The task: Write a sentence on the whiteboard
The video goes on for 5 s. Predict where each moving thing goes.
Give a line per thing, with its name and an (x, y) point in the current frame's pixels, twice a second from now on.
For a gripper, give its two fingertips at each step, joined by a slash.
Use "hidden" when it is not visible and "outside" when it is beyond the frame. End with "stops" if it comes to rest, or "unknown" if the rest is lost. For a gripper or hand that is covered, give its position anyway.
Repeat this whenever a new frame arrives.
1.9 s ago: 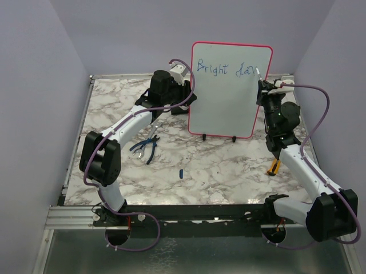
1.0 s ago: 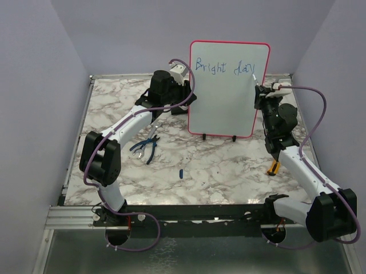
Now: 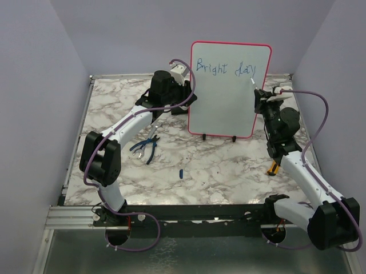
white marker pen: (256, 88) (263, 86) (265, 84) (264, 82) (263, 81) (262, 81) (262, 81) (262, 82) (262, 83) (261, 83) (260, 86)
robot's right gripper: (258, 89)/(259, 89) (265, 87)/(266, 87) (266, 85)/(267, 85) (266, 83)/(266, 83) (265, 81)/(266, 81) (264, 81)/(264, 81) (263, 82)/(264, 82) (264, 82)/(265, 82) (264, 84)/(265, 84) (262, 84)/(263, 84) (264, 87)/(265, 87)

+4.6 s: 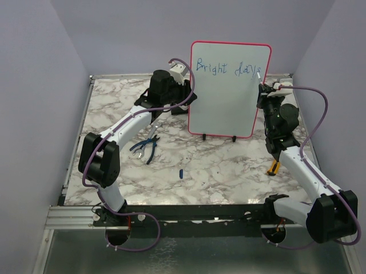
white marker pen: (261, 83) (259, 87) (258, 91) (238, 96) (219, 101) (213, 97) (212, 95) (212, 94) (211, 92) (210, 93) (209, 95)
robot's left gripper: (192, 94)/(196, 96) (191, 93)/(197, 96) (188, 89)/(196, 92) (178, 86)/(191, 90) (181, 93)/(190, 96) (184, 96)/(191, 98) (187, 98)/(191, 100) (189, 99)/(192, 100) stops
robot's right gripper: (262, 84)/(263, 84) (265, 87)/(266, 87) (260, 92)/(260, 91) (246, 96)/(247, 96) (217, 104)/(218, 104) (214, 95)/(214, 95) (214, 94)/(215, 93) (214, 93)/(214, 93) (213, 92)/(214, 92) (211, 92)/(212, 92) (211, 94)/(211, 94)

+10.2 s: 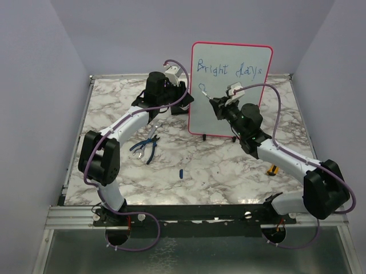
white marker pen: (210, 99) (210, 99) (210, 98) (212, 97) (213, 96) (215, 96) (221, 95) (222, 94) (219, 93) (217, 91) (216, 92)
robot's right gripper: (211, 99)/(212, 99) (211, 98)/(212, 98) (212, 97)/(213, 97) (213, 96)/(214, 96) (214, 95)/(215, 95) (216, 96)/(216, 95) (220, 95)/(221, 95) (223, 95)/(224, 94) (219, 94)/(220, 94) (218, 91)/(219, 91) (218, 91)/(219, 91)

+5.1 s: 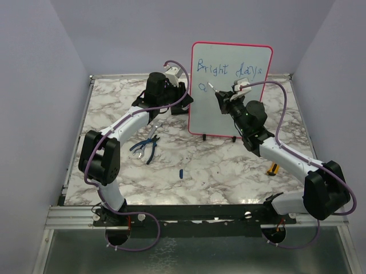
white marker pen: (216, 92) (216, 98) (216, 97) (217, 95) (218, 96) (219, 97) (221, 98) (222, 98) stops
robot's right gripper: (218, 92)/(219, 91) (218, 97)/(218, 97) (218, 97)/(218, 96) (219, 94)/(220, 94) (220, 94)/(221, 94) (220, 97)/(221, 97) (222, 97)/(223, 97) (224, 97)/(225, 97) (225, 98)/(226, 98) (227, 97)/(228, 97) (226, 94)/(227, 94)

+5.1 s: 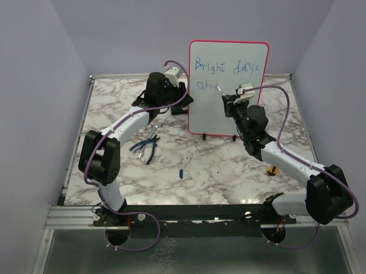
white marker pen: (224, 95) (222, 97) (223, 98) (225, 98) (229, 100) (230, 100) (231, 99) (229, 98) stops
robot's right gripper: (225, 95)/(226, 95) (224, 96)/(224, 96) (224, 97)/(225, 97) (226, 97)/(227, 96) (231, 100)/(231, 99) (231, 100)/(232, 100) (232, 98)/(233, 98) (230, 97)/(231, 97) stops

